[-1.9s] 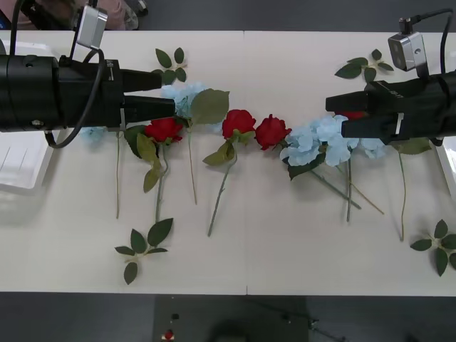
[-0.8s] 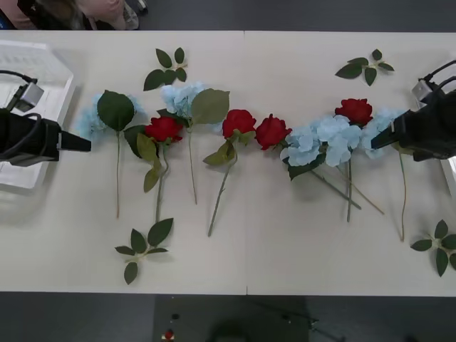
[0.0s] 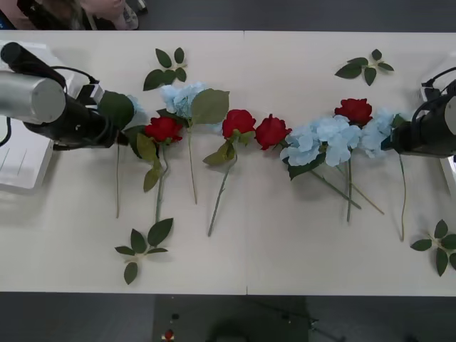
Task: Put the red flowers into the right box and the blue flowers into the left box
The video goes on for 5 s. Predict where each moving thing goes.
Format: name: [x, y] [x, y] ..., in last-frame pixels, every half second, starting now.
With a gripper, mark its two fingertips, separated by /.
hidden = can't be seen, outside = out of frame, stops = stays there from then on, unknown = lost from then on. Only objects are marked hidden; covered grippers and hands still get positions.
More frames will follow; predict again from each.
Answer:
blue hydrangea: [112, 134] [112, 134] [114, 131] [24, 53] [6, 94] [7, 123] stops
blue hydrangea: [392, 147] [391, 148] [388, 148] [384, 135] [361, 74] [269, 28] [179, 36] [170, 24] [163, 23] [159, 22] [117, 20]
robot's left gripper: [126, 141]/[92, 141] [135, 144]/[112, 143] [117, 142]/[117, 141] [4, 67]/[3, 66] outside outside [80, 113]/[60, 109] [137, 126]/[127, 107] [199, 135]/[189, 119] [194, 127]/[194, 126] [185, 121]/[185, 121]
robot's right gripper: [385, 146]/[426, 150] [381, 156]/[421, 154] [376, 157]/[397, 156] [380, 148]/[381, 148] [376, 79]/[376, 79] [245, 21]/[245, 20] [167, 33]/[168, 33] [163, 28]/[163, 28] [155, 28]/[155, 28] [154, 28]/[155, 27] [148, 55]/[172, 44]

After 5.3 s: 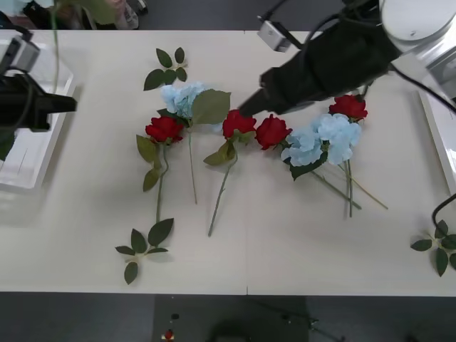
blue hydrangea: [56, 18] [14, 46] [6, 89] [12, 94] [19, 99] [22, 102] [24, 103] stops
blue hydrangea: [323, 148] [323, 148] [323, 148] [321, 147] [319, 146] [320, 142] [323, 136] [326, 132] [333, 138] [341, 143] [345, 146]
red rose: [348, 135] [348, 135] [348, 135] [347, 136] [346, 137] [360, 114] [384, 75] [403, 44] hidden hidden hidden
red rose: [158, 160] [158, 160] [158, 160] [158, 160] [158, 160] [159, 160] [159, 160] [163, 152] [183, 117] [202, 81] [228, 54]
robot's left gripper: [78, 104]/[78, 104] outside outside outside [57, 127]/[46, 117] [149, 163]/[133, 156] [181, 158]/[162, 152] [177, 154]/[167, 150] [169, 147]/[168, 147] [176, 72]/[176, 72] [261, 10]/[260, 10]
robot's right gripper: [238, 109]/[260, 106] [394, 105]/[430, 102] [386, 126]/[420, 122] [353, 133]/[383, 130] [340, 138]/[368, 136] [344, 138]/[352, 138] [346, 128]/[347, 128] outside outside outside [455, 99]/outside

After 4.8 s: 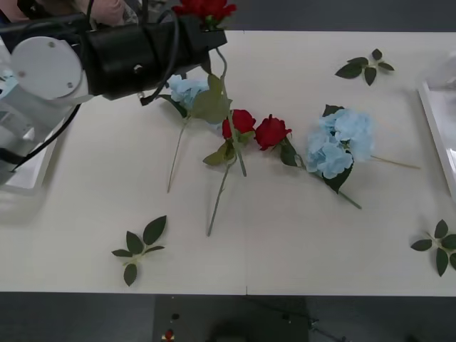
red rose: [214, 60] [250, 45] [265, 39] [262, 39] [256, 38] [261, 37] [280, 35] [296, 34] hidden hidden hidden
robot's left gripper: [225, 34]/[225, 34] outside outside outside outside outside outside/[258, 2] [202, 30]/[179, 45] [169, 131]/[141, 127] [209, 129]/[180, 117] [202, 140]/[193, 133]
robot's right gripper: outside [390, 91]/[414, 83] [337, 101]/[354, 91] [260, 117]/[280, 102] [219, 102]/[229, 94] [221, 99]/[222, 99] [221, 100]/[222, 100] [316, 110]/[316, 110] outside outside outside

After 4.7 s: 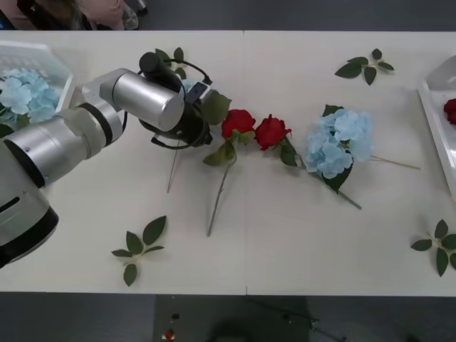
blue hydrangea: [193, 112] [201, 115] [123, 127] [23, 140] [7, 153] [19, 154] stops
blue hydrangea: [345, 146] [345, 146] [345, 146] [345, 146] [342, 144] [341, 139] [334, 128] [307, 94] [281, 61] [259, 34] [259, 34]
robot's left gripper: [209, 139]/[185, 125] [197, 136]/[197, 136] [120, 86]/[120, 85] outside outside [16, 131]/outside [152, 136]/[138, 114] [199, 156]/[185, 135] [238, 117]/[222, 103] [253, 118]/[239, 107] [247, 119]/[247, 118]
robot's right gripper: outside outside [413, 150]/[428, 120] [368, 169]/[377, 141] [347, 165]/[357, 140] [350, 147]/[355, 137] [347, 140]/[347, 140] [319, 104]/[320, 104] [249, 73]/[249, 73] [240, 67]/[240, 67] [240, 66]/[240, 66]

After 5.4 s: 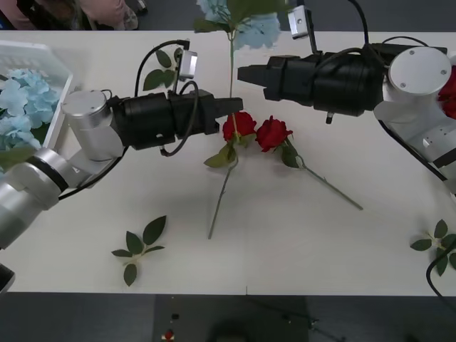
blue hydrangea: [240, 27] [120, 31] [2, 80] hidden hidden hidden hidden hidden hidden hidden hidden
red rose: [291, 151] [291, 151] [291, 151] [291, 151] [290, 150] [289, 148] [345, 102] hidden hidden hidden hidden
red rose: [232, 153] [232, 153] [232, 153] [231, 153] [230, 152] [230, 151] [231, 150] [232, 150] [234, 151] [237, 149] [249, 100]
robot's left gripper: [243, 102]/[243, 102] [92, 81]/[92, 81] outside outside outside [36, 95]/[18, 78] [161, 141]/[144, 135] [226, 165]/[205, 159] [245, 178]/[224, 172] [233, 173]/[232, 173] [260, 138]/[260, 138]
robot's right gripper: [239, 70]/[247, 69] [255, 107]/[270, 98] [341, 154]/[359, 134] [308, 164]/[324, 143] [294, 169]/[310, 152] [296, 154]/[297, 154] [318, 133]/[319, 132] outside outside outside outside

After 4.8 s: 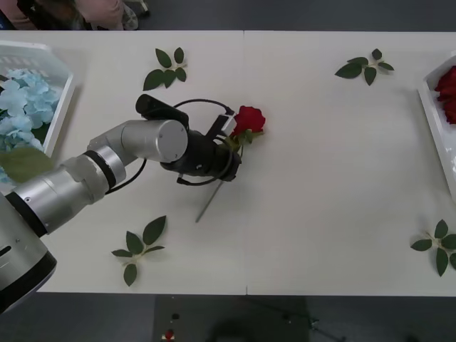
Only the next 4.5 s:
red rose: [237, 145] [266, 32] [271, 27] [276, 22] [276, 21] [275, 21] [274, 21] [274, 21] [385, 36] hidden
robot's left gripper: [237, 167]/[237, 166] [279, 35]/[279, 35] [286, 13]/[286, 13] [287, 10]/[287, 11] [287, 11]/[287, 11] [287, 11]/[287, 11] [294, 8]/[280, 13] [304, 2]/[269, 14] [213, 52]/[187, 49] [196, 163]/[173, 136]
robot's right gripper: outside [406, 77]/[426, 76] [409, 94]/[417, 94] [317, 102]/[324, 89] [252, 91]/[263, 78] [235, 85]/[237, 83] [234, 85]/[234, 85] [236, 86]/[237, 85] [374, 106]/[374, 106] outside

